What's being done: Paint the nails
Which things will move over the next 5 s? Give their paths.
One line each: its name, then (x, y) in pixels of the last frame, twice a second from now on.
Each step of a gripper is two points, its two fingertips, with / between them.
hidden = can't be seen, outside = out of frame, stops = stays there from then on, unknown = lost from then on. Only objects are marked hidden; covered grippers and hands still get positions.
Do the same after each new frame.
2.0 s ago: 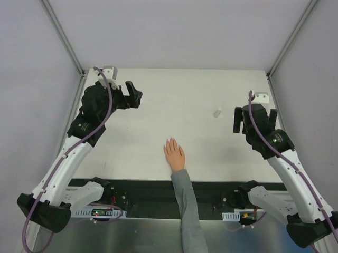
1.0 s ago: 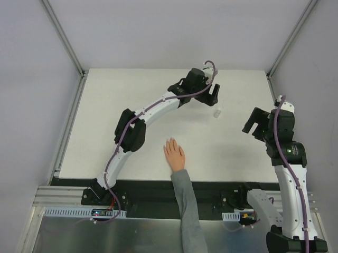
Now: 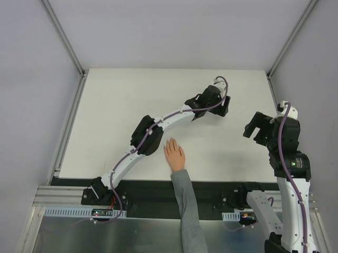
clear nail polish bottle: hidden hidden hidden (217, 113) (206, 121) (191, 130) (177, 139) (176, 137) (174, 135) stops
robot's left gripper: (216, 106)/(227, 110) (216, 107)/(224, 110) (216, 107)/(223, 109) (218, 107)/(222, 109) (217, 112)/(218, 112) (191, 110)/(192, 111) (178, 130)/(179, 131) (176, 126)/(177, 127) (175, 126)/(176, 126) (174, 126)/(175, 127) (173, 127)/(174, 128)
robot's right gripper: (247, 127)/(268, 134) (247, 127)/(267, 134) (246, 127)/(267, 134) (245, 127)/(266, 134) (241, 127)/(261, 132) (210, 135)/(225, 130) (183, 146)/(190, 135) (175, 144)/(179, 135) (170, 140)/(173, 133) (169, 138)/(171, 134) (169, 139)/(171, 136)

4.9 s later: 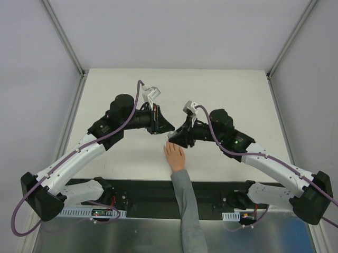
clear nail polish bottle: (172, 134) (172, 137) (175, 142) (179, 145) (180, 140) (180, 130) (179, 125) (177, 130) (177, 134) (177, 135) (171, 120)
white nail polish brush cap: hidden hidden hidden (177, 140) (179, 134) hidden hidden (175, 126) (176, 127) (177, 127) hidden
robot's left gripper: (173, 127)/(175, 127) (170, 126)/(176, 131) (176, 125)/(176, 134) (181, 128)/(180, 136) (183, 133)/(183, 137) (185, 124)/(186, 125) (175, 115)/(179, 116) (163, 110)/(171, 118) (179, 125)/(180, 131) (182, 127)/(182, 129) (173, 111)/(176, 112)
robot's right gripper: (169, 140)/(171, 135) (170, 139)/(171, 136) (175, 147)/(176, 144) (176, 151)/(176, 147) (176, 145)/(177, 142) (176, 136)/(178, 133) (175, 125)/(178, 122) (174, 133)/(176, 130) (173, 141)/(173, 138) (174, 139)/(174, 136) (172, 120)/(176, 118)

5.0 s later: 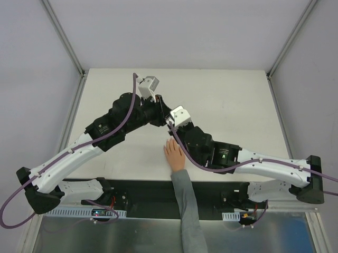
clear nail polish bottle: (171, 119) (177, 125) (178, 131) (178, 135) (177, 127) (178, 123) (182, 130) (181, 133) (178, 133) (176, 128) (177, 129)
robot's left gripper: (173, 112)/(176, 112) (161, 111)/(175, 117) (175, 119)/(178, 127) (181, 125)/(181, 128) (179, 114)/(180, 115) (169, 111)/(180, 115) (173, 116)/(180, 127) (184, 127)/(187, 132) (184, 128)/(185, 129) (174, 119)/(176, 120) (167, 114)/(182, 119)
robot's right gripper: (172, 121)/(176, 118) (175, 128)/(178, 125) (178, 141)/(178, 137) (176, 140)/(176, 136) (174, 125)/(178, 123) (174, 126)/(178, 123) (178, 135)/(180, 132) (178, 138)/(179, 135) (177, 138)/(177, 134) (172, 127)/(175, 125) (173, 131)/(176, 127)

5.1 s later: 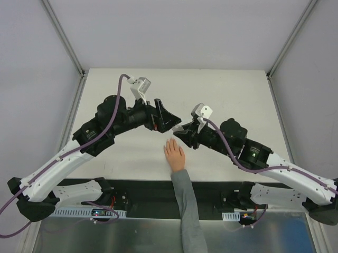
clear nail polish bottle: (177, 129) (181, 137) (182, 136) (181, 132) (177, 126) (178, 130) (180, 138) (179, 134) (177, 130) (175, 127) (179, 129)
white nail polish brush cap: hidden (180, 134) (181, 129) (182, 126) hidden hidden (178, 133) hidden hidden hidden (178, 125)
robot's left gripper: (166, 113)/(181, 119) (177, 119)/(182, 128) (184, 125)/(185, 129) (185, 127)/(186, 127) (177, 117)/(178, 118) (169, 115)/(180, 121) (174, 120)/(178, 129) (178, 127)/(179, 131) (178, 122)/(179, 123) (172, 117)/(173, 117) (168, 116)/(178, 124)
robot's right gripper: (175, 132)/(177, 128) (178, 141)/(179, 137) (179, 139)/(180, 136) (179, 137)/(181, 133) (174, 127)/(178, 124) (175, 133)/(177, 129) (177, 142)/(179, 138) (176, 141)/(177, 137) (174, 134)/(177, 131) (172, 127)/(175, 124) (177, 131)/(179, 127)

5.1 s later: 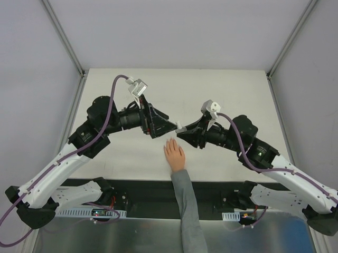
clear nail polish bottle: (181, 130) (181, 134) (179, 132) (176, 126) (180, 129) (182, 134) (181, 137) (181, 136) (182, 132) (182, 130) (178, 139)
white nail polish brush cap: (178, 125) (180, 128) hidden hidden (181, 125) (181, 125) hidden hidden hidden (180, 125) (177, 132)
robot's left gripper: (169, 117)/(177, 125) (181, 124)/(183, 130) (183, 126)/(183, 126) (175, 119)/(177, 119) (167, 116)/(180, 123) (176, 125)/(181, 131) (180, 129)/(183, 133) (180, 130)/(181, 131) (176, 125)/(180, 127) (173, 119)/(178, 129) (179, 126)/(179, 132)
robot's right gripper: (178, 133)/(180, 130) (178, 140)/(179, 136) (179, 137)/(180, 134) (174, 130)/(178, 127) (178, 129)/(181, 126) (179, 138)/(181, 135) (179, 140)/(181, 136) (179, 140)/(181, 136) (177, 134)/(180, 131) (177, 138)/(179, 134) (175, 144)/(175, 140)

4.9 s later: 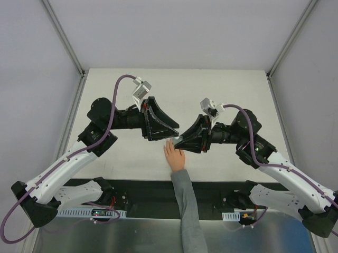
clear nail polish bottle: (177, 140) (178, 138) (170, 131) (171, 129) (171, 129) (169, 131) (169, 133) stops
white nail polish brush cap: (177, 133) (178, 130) (170, 125) (169, 123) hidden hidden hidden hidden hidden (165, 126) (164, 126)
robot's left gripper: (179, 125)/(179, 132) (181, 127)/(181, 130) (174, 118)/(176, 119) (169, 116)/(171, 117) (164, 115)/(173, 122) (164, 116)/(172, 122) (167, 125)/(171, 129) (167, 124)/(170, 126) (168, 125)/(169, 127) (165, 121)/(166, 123) (164, 122)/(166, 123)
robot's right gripper: (175, 144)/(175, 141) (175, 142)/(175, 138) (167, 133)/(170, 129) (168, 130)/(171, 127) (167, 130)/(170, 127) (166, 133)/(169, 130) (166, 136)/(168, 132) stops

